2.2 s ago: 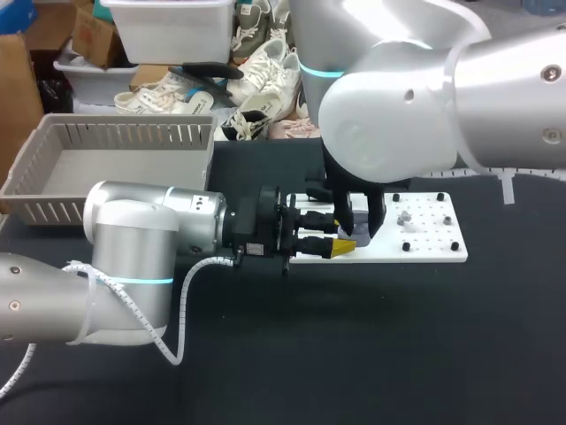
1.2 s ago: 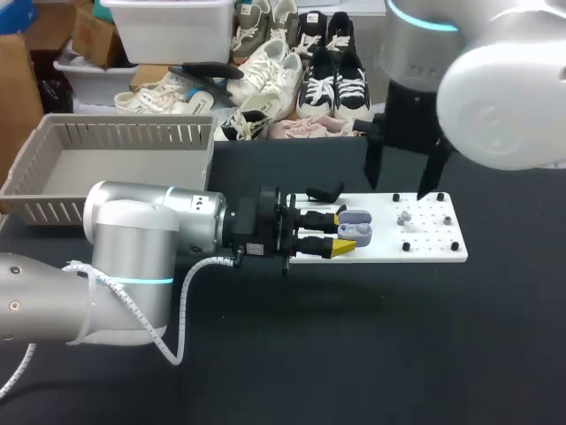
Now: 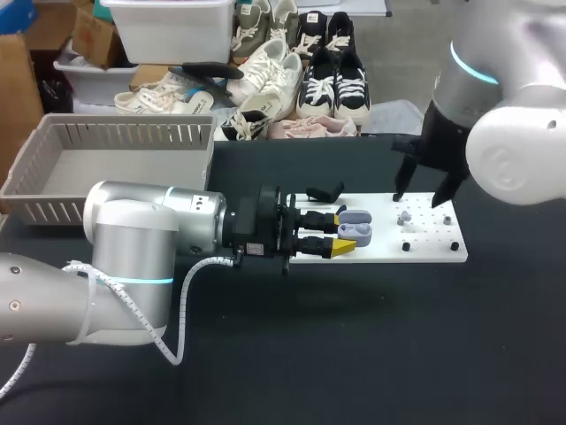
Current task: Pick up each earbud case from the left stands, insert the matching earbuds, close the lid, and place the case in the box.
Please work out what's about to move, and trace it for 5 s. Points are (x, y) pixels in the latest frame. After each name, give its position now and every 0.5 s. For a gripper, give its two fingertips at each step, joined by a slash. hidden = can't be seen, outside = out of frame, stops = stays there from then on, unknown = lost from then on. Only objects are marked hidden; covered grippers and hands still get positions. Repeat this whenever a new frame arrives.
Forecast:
lavender earbud: (405, 217) (405, 217) (405, 217) (405, 217) (405, 217) (405, 217) (405, 217) (405, 217) (408, 214) (422, 204) (421, 189)
robot's right gripper: (404, 195)/(433, 203) (405, 209)/(428, 216) (400, 211)/(420, 217) (398, 212)/(417, 218) (399, 215)/(416, 220) (401, 217)/(414, 222) (403, 219)/(410, 222) (403, 219)/(410, 222) (406, 215)/(413, 218) (419, 204)/(428, 206) (420, 185)/(430, 186)

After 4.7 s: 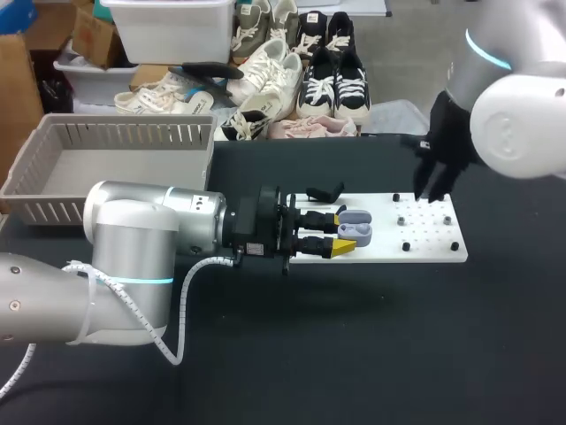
lavender earbud: (423, 197) (419, 184) (401, 183) (394, 182) (378, 191) (365, 200) (358, 205) (352, 211) (353, 218) stops
robot's right gripper: (420, 196)/(429, 198) (416, 184)/(425, 185) (397, 183)/(407, 182) (396, 182)/(406, 181) (372, 188)/(382, 187) (353, 213)/(362, 210) (351, 213)/(360, 210) (350, 214)/(359, 211) (348, 219)/(357, 217) stops

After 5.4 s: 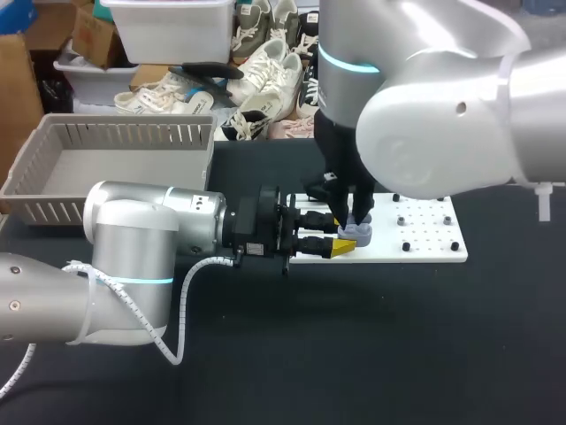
lavender earbud case: (355, 229) (355, 229) (355, 229) (355, 229) (355, 229) (355, 229) (355, 229) (355, 229) (341, 223) (327, 217) (313, 211)
robot's left gripper: (354, 229)/(354, 243) (354, 229)/(354, 243) (354, 229)/(354, 243) (354, 229)/(354, 243) (354, 229)/(354, 243) (354, 229)/(354, 243) (354, 229)/(354, 243) (354, 229)/(354, 243) (354, 229)/(354, 243) (354, 229)/(354, 243) (314, 208)/(314, 221)
robot's right gripper: (346, 223)/(355, 221) (346, 224)/(355, 221) (345, 224)/(354, 222) (346, 227)/(355, 225) (341, 228)/(359, 223) (339, 209)/(371, 203) (359, 190)/(417, 187) (361, 205)/(417, 203) (360, 213)/(418, 211) (378, 189)/(437, 190) (396, 195)/(456, 198)

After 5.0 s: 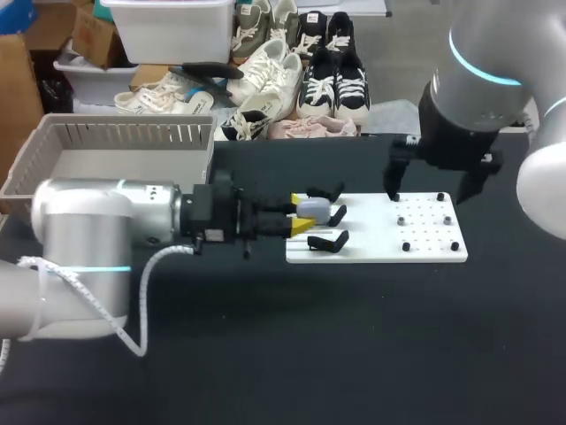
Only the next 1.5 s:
lavender earbud case: (313, 211) (230, 168) (174, 151) (160, 172)
robot's left gripper: (314, 208)/(314, 221) (224, 162)/(229, 174) (158, 145)/(167, 154) (153, 152)/(167, 163)

